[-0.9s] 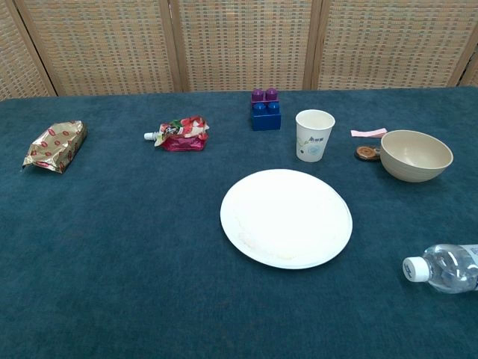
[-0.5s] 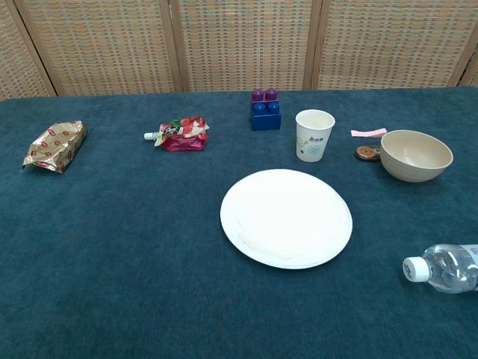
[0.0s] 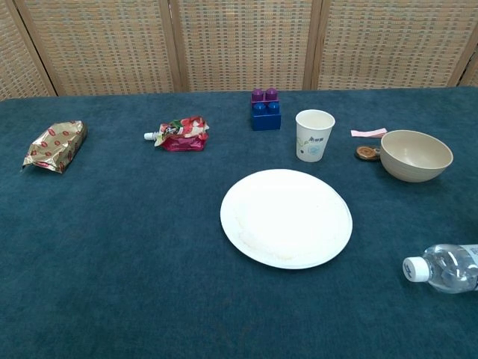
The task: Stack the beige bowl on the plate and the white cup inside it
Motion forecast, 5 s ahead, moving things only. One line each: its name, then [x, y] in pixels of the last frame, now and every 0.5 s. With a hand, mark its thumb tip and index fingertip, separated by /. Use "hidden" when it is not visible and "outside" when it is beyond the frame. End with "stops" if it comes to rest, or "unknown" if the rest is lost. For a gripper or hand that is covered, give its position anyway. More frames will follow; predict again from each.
beige bowl: [416, 156] [416, 156] [416, 156] [410, 150] [400, 129] [321, 164] [280, 181] [289, 199] [295, 201] stops
five-fingered robot hand: outside [455, 181]/[409, 129] [438, 180]/[420, 161] [425, 167]/[420, 159] [427, 141]/[422, 131] [357, 172]/[351, 167] [315, 190]/[309, 184] [324, 208]/[298, 196] [357, 197]/[274, 135] [353, 132]/[317, 96] [336, 138]/[318, 117]

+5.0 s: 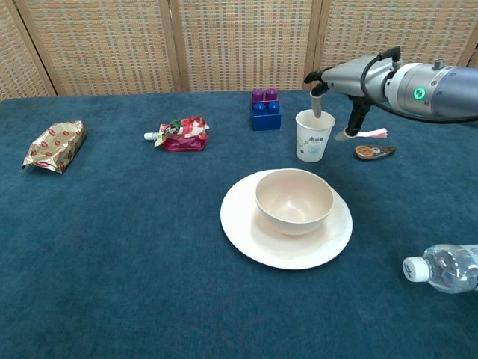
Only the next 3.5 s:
white paper cup: [314, 135] [314, 135] [307, 129] [305, 132] [296, 157] [299, 185] [296, 193] [295, 194]
five-fingered robot hand: [336, 138]/[318, 117] [326, 140]/[316, 128] [319, 135]/[317, 128] [324, 137]/[322, 131] [318, 163]/[315, 158] [320, 191]/[317, 188] [330, 192]/[290, 174] [399, 176]/[322, 119]

